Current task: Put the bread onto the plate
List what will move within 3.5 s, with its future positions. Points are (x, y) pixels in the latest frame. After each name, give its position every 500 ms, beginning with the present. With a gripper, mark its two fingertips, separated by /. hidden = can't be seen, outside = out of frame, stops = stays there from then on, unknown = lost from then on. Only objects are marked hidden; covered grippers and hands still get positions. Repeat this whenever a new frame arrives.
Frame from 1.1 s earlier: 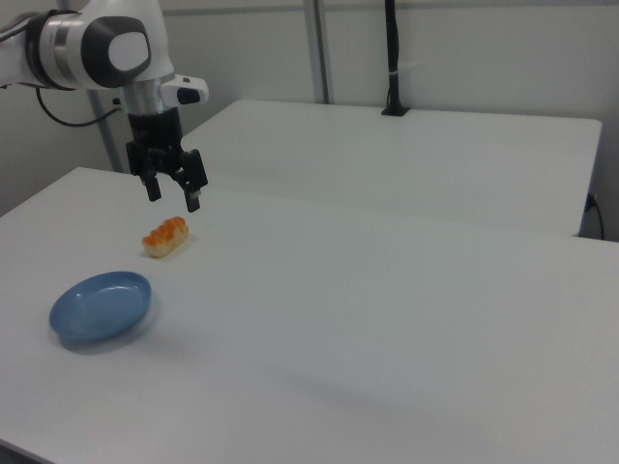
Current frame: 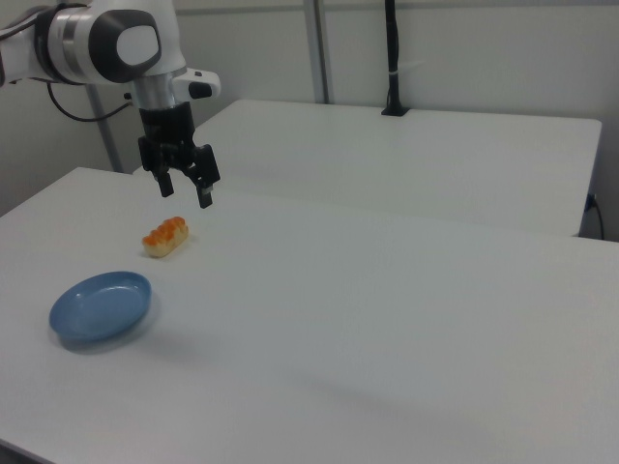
golden bread loaf: (165, 237) (165, 237) (165, 237) (165, 238) (158, 235) (146, 229) (130, 234) (98, 288)
gripper: (207, 206)/(172, 196) (208, 213)/(173, 203) (195, 204)/(159, 193) (168, 220)/(136, 209) (180, 247)/(153, 239) (171, 225)/(160, 222) (133, 241)/(123, 239) (105, 296)/(90, 294)

